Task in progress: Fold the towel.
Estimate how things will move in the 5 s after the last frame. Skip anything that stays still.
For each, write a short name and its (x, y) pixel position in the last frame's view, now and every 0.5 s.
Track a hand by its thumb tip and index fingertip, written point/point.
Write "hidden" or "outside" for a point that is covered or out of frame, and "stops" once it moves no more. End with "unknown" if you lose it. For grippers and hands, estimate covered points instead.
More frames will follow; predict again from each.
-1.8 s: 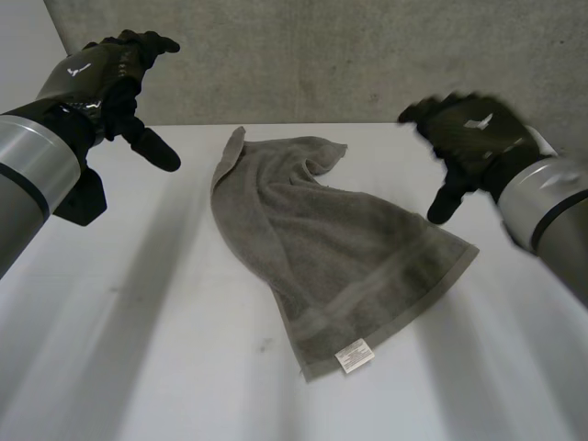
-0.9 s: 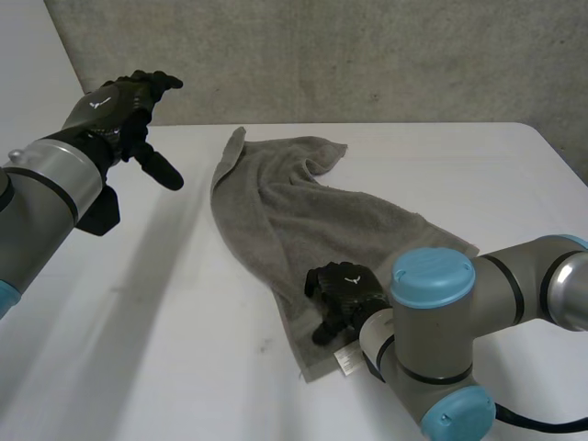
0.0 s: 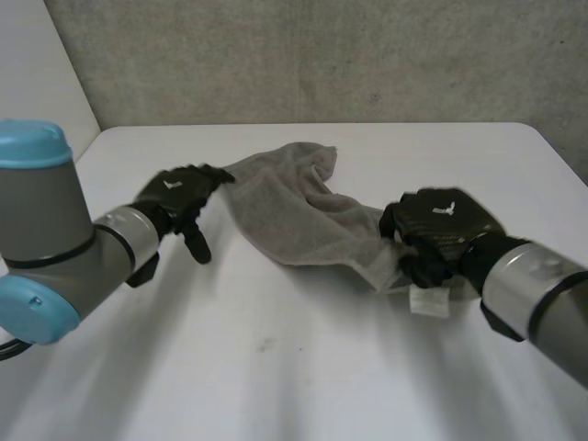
gray towel: (326, 220) (413, 244) (374, 256) (349, 250) (342, 224) (327, 225) (330, 232) (334, 239) stops
left robot hand: (205, 259)/(232, 179) (277, 291)/(297, 212) (193, 232)/(209, 188) (159, 172)/(171, 150) (192, 150)/(201, 131) (192, 259)/(202, 239) (197, 252)/(207, 231) (202, 246)/(212, 222) (201, 258)/(211, 234) (198, 275)/(208, 250) (194, 292)/(205, 267)
right robot hand: (406, 267)/(386, 235) (441, 163)/(413, 119) (466, 181)/(440, 149) (477, 168)/(456, 144) (464, 145)/(450, 122) (442, 255)/(425, 224) (427, 292)/(405, 249) (411, 330)/(385, 274) (442, 316)/(419, 268) (486, 289)/(467, 254) (529, 263)/(514, 241)

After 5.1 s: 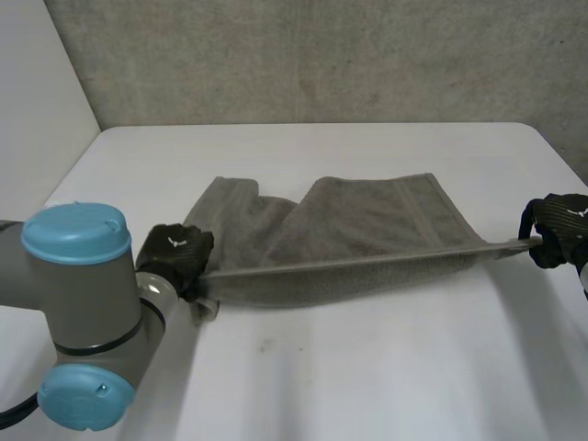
gray towel: (337, 241) (337, 242) (337, 243) (337, 243) (342, 247) (338, 265) (335, 269) (316, 146) (298, 176) (297, 241) (299, 237)
left robot hand: (194, 295)/(204, 270) (193, 305)/(207, 273) (194, 315)/(210, 274) (182, 308)/(196, 271) (166, 287)/(183, 259) (169, 306)/(190, 278) (172, 314)/(193, 286) (142, 156)/(154, 128) (148, 215)/(165, 187) (183, 311)/(208, 266) (202, 309)/(221, 254)
right robot hand: (537, 257)/(524, 238) (535, 261)/(521, 243) (529, 263)/(515, 247) (525, 257)/(510, 243) (544, 235)/(526, 220) (521, 284)/(495, 242) (488, 273)/(468, 239) (505, 122)/(491, 100) (484, 191)/(467, 172) (485, 275)/(467, 260) (512, 259)/(497, 248)

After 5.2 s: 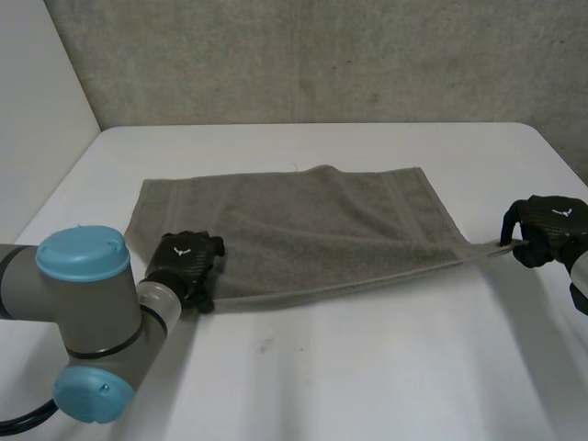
gray towel: (300, 236) (300, 234) (300, 233) (300, 232) (300, 232) (301, 230) (309, 228) (316, 227) (317, 227) (316, 231) (311, 240)
left robot hand: (208, 308)/(220, 254) (217, 299)/(231, 238) (227, 291)/(241, 222) (226, 288)/(238, 215) (175, 336)/(192, 287) (160, 333)/(177, 300) (188, 280)/(201, 247) (219, 250)/(232, 217) (235, 250)/(246, 220) (202, 255)/(211, 235) (126, 278)/(138, 264)
right robot hand: (521, 254)/(505, 243) (522, 252)/(507, 241) (523, 251)/(508, 239) (524, 249)/(509, 238) (524, 250)/(509, 239) (521, 253)/(508, 244) (519, 258)/(506, 249) (518, 262)/(505, 253) (517, 265)/(504, 256) (522, 268)/(508, 259) (536, 268)/(519, 260)

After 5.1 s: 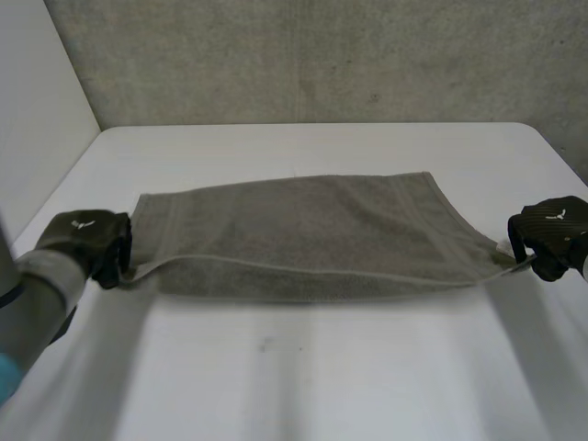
gray towel: (310, 242) (307, 259) (304, 258) (298, 255) (296, 255) (296, 255) (295, 255) (306, 263) (317, 271) stops
left robot hand: (110, 283)/(124, 270) (83, 293)/(101, 277) (101, 263)/(116, 249) (134, 239)/(135, 192) (139, 246)/(131, 169) (129, 265)/(119, 175) (131, 271)/(122, 183) (132, 273)/(123, 185) (132, 276)/(123, 187) (149, 277)/(145, 186) (178, 277)/(180, 183)
right robot hand: (538, 268)/(521, 260) (548, 257)/(527, 243) (508, 217)/(489, 198) (469, 193)/(450, 146) (470, 223)/(447, 166) (484, 274)/(459, 230) (483, 266)/(466, 247) (387, 271)/(366, 249) (291, 275)/(267, 250) (306, 290)/(281, 258) (395, 313)/(372, 271)

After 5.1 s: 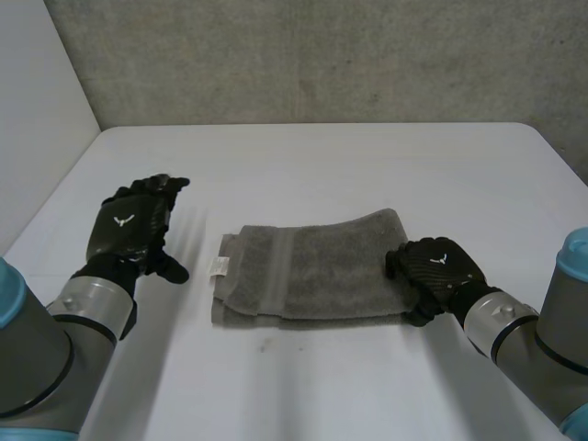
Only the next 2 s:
gray towel: (317, 272) (334, 277) (326, 289) (325, 295) (324, 298)
left robot hand: (184, 277)/(187, 182) (188, 287)/(192, 189) (191, 232)/(194, 127) (252, 281)/(255, 189) (288, 310)/(292, 226)
right robot hand: (413, 318)/(390, 274) (435, 311)/(420, 285) (311, 299)/(291, 265) (361, 291)/(341, 222) (391, 286)/(370, 197)

